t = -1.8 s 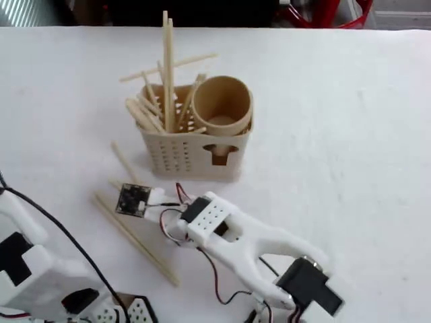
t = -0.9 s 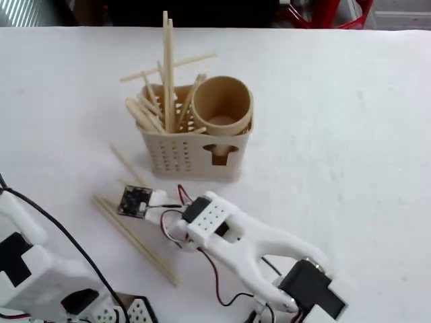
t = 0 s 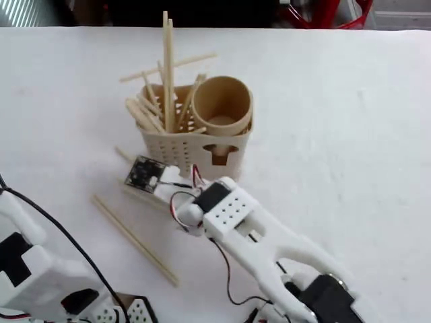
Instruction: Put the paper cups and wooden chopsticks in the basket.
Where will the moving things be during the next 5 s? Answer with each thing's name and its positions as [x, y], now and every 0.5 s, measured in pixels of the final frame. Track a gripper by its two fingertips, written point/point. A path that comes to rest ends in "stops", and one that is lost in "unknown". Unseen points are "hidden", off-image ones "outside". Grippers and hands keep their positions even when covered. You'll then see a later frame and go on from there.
wooden chopstick: [160, 184] [160, 184] [156, 184] [134, 168] [119, 104] [132, 47] [163, 36] [160, 63] [146, 88] stops
wooden chopstick: [162, 184] [162, 184] [157, 184] [135, 168] [120, 105] [133, 48] [161, 37] [161, 59] [161, 64] [164, 57] [164, 54]
wooden chopstick: [168, 67] [168, 67] [168, 67] [168, 67] [168, 67] [168, 67] [168, 67] [168, 67] [167, 65] [164, 57] [164, 57]
left gripper: [27, 249]/[37, 246] [24, 252]/[34, 249] [24, 252]/[34, 249] [24, 252]/[34, 249] [24, 252]/[34, 249] [24, 252]/[34, 249] [24, 252]/[34, 249] [24, 252]/[34, 249] [24, 251]/[35, 248] [24, 252]/[34, 249] [20, 257]/[30, 254]
right gripper: [163, 205]/[172, 190] [160, 196]/[168, 186] [163, 191]/[167, 186] [158, 184]/[162, 179] [150, 137]/[156, 130] [132, 60]/[142, 54] [158, 35]/[169, 33] [161, 59]/[180, 52] [175, 88]/[202, 77] [202, 173]/[224, 159] [179, 220]/[192, 204]

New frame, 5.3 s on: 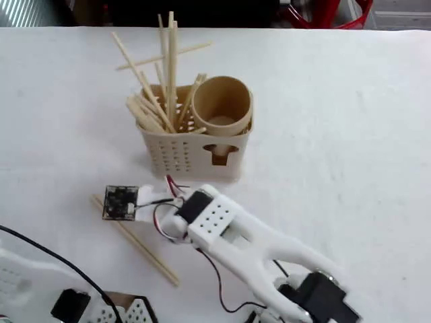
wooden chopstick: hidden hidden hidden [141, 128] [121, 37] [136, 57] [151, 85] [154, 91] stops
left gripper: outside outside outside outside outside outside [17, 259]/[30, 259] [55, 221]/[78, 221] [83, 210]/[104, 211] [93, 209]/[104, 210] [96, 207]/[105, 207]
right gripper: [160, 225]/[168, 209] [154, 219]/[157, 211] [152, 209]/[155, 202] [152, 146]/[160, 138] [119, 45]/[128, 40] [137, 63]/[150, 53] [185, 121]/[200, 112] [220, 198]/[234, 188] [227, 214]/[240, 204] stops

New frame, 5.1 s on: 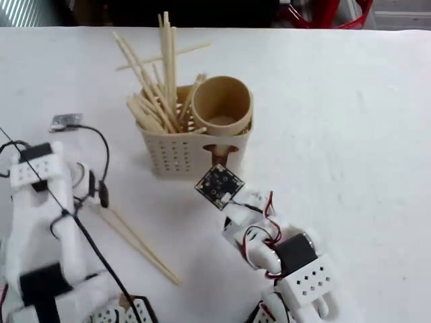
wooden chopstick: [140, 238] [133, 240] [127, 241] [100, 225] [100, 225] [101, 225] [102, 225] [103, 225] [62, 192] [53, 187] [53, 184]
wooden chopstick: [133, 244] [130, 245] [126, 246] [98, 227] [98, 227] [100, 227] [101, 227] [102, 227] [60, 190] [51, 186] [50, 181]
left gripper: [96, 207]/[106, 207] [102, 213]/[113, 213] [108, 219]/[120, 220] [78, 158]/[86, 156] [80, 171]/[88, 171] [86, 177]/[94, 177] [92, 183]/[100, 183] [100, 201]/[109, 203] [78, 160]/[85, 159] [79, 165]/[87, 165] [69, 168]/[89, 173]
right gripper: [228, 217]/[240, 207] [228, 217]/[240, 207] [228, 217]/[240, 207] [228, 217]/[240, 207] [228, 219]/[240, 209] [241, 221]/[254, 212] [255, 223]/[267, 215] [259, 224]/[271, 216] stops

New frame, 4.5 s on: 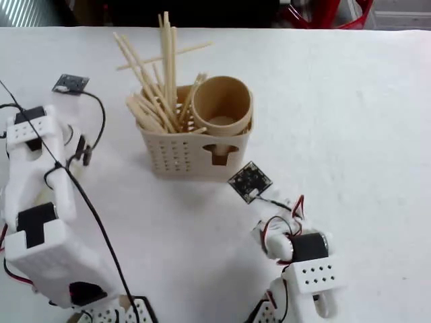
wooden chopstick: [53, 187] [53, 184] [54, 182] [65, 188] [61, 185] [55, 181] [46, 176] [49, 179] [48, 174] [43, 146] [109, 85]
wooden chopstick: [51, 186] [50, 181] [50, 176] [43, 172] [46, 175] [47, 177] [41, 177] [43, 179] [45, 173] [42, 145] [107, 84]
left gripper: [79, 165]/[87, 165] [69, 168]/[89, 173] [59, 172]/[92, 180] [47, 170]/[73, 176] [52, 177]/[69, 181] [52, 182]/[62, 185] [40, 178]/[50, 180] [43, 178]/[62, 183] [45, 180]/[52, 182] [41, 153]/[49, 154] [106, 83]/[115, 84]

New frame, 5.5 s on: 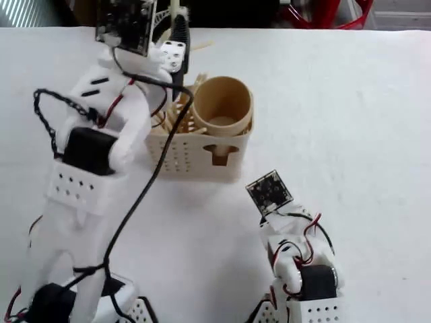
wooden chopstick: [147, 89] [152, 102] [159, 117] [162, 119] [164, 120] [165, 121] [164, 121] [165, 120] [165, 116] [164, 120] [163, 122]
wooden chopstick: [154, 91] [156, 95] [163, 113] [164, 116] [167, 117] [170, 119] [169, 120] [169, 118] [169, 113] [168, 116] [168, 119]
wooden chopstick: [174, 24] [188, 61] [183, 108] [181, 116] [182, 116] [184, 116] [184, 117] [184, 116] [184, 111] [182, 115] [182, 118]
wooden chopstick: [172, 24] [187, 62] [181, 109] [178, 117] [180, 117] [181, 117] [181, 118] [181, 117] [181, 112] [180, 116] [179, 119]
left gripper: [170, 13]/[181, 15] [181, 75]/[192, 76] [166, 85]/[185, 89] [109, 62]/[133, 64] [127, 91]/[140, 92] [146, 72]/[158, 73] [173, 55]/[184, 55] [182, 72]/[194, 74] [163, 75]/[174, 76] [164, 75]/[175, 77] [177, 70]/[189, 72]

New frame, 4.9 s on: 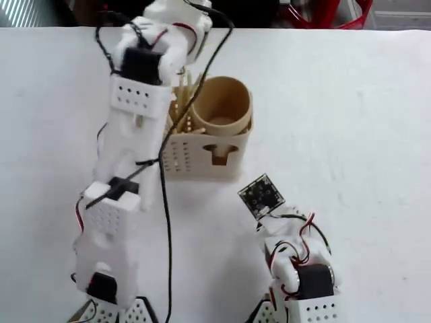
wooden chopstick: [164, 120] [162, 128] [161, 121] [160, 118] [160, 118] [160, 118] [160, 118] [160, 118] [160, 118] [186, 95] [218, 65]
wooden chopstick: [168, 116] [168, 124] [168, 117] [168, 113] [168, 113] [168, 113] [168, 113] [168, 113] [168, 113] [193, 91] [225, 64]
wooden chopstick: [182, 115] [181, 124] [181, 118] [181, 115] [181, 115] [181, 115] [181, 115] [181, 115] [181, 115] [207, 99] [241, 80]
wooden chopstick: [180, 116] [178, 126] [178, 119] [178, 116] [178, 116] [178, 116] [178, 116] [178, 116] [178, 116] [204, 100] [238, 79]
beige plastic basket: [195, 135] [195, 140] [194, 136] [194, 134] [194, 134] [194, 134] [194, 134] [194, 134] [194, 134] [209, 118] [228, 98]
brown paper cups: [222, 108] [221, 118] [220, 110] [220, 107] [220, 107] [220, 107] [220, 107] [220, 107] [220, 107] [243, 99] [271, 90]
left gripper: [179, 64]/[191, 66] [161, 83]/[172, 85] [106, 63]/[118, 63] [75, 70]/[84, 69] [104, 69]/[114, 68] [133, 67]/[144, 67] [28, 108]/[38, 104] [23, 119]/[33, 116] [23, 121]/[32, 118] [45, 120]/[55, 117] [72, 118]/[82, 116]
right gripper: [259, 220]/[273, 213] [256, 225]/[269, 217] [256, 225]/[269, 217] [256, 226]/[269, 218] [256, 227]/[269, 218] [255, 227]/[269, 219] [283, 180]/[298, 175] [241, 114]/[262, 109] [234, 112]/[256, 107] [260, 111]/[276, 108] [292, 107]/[301, 106]

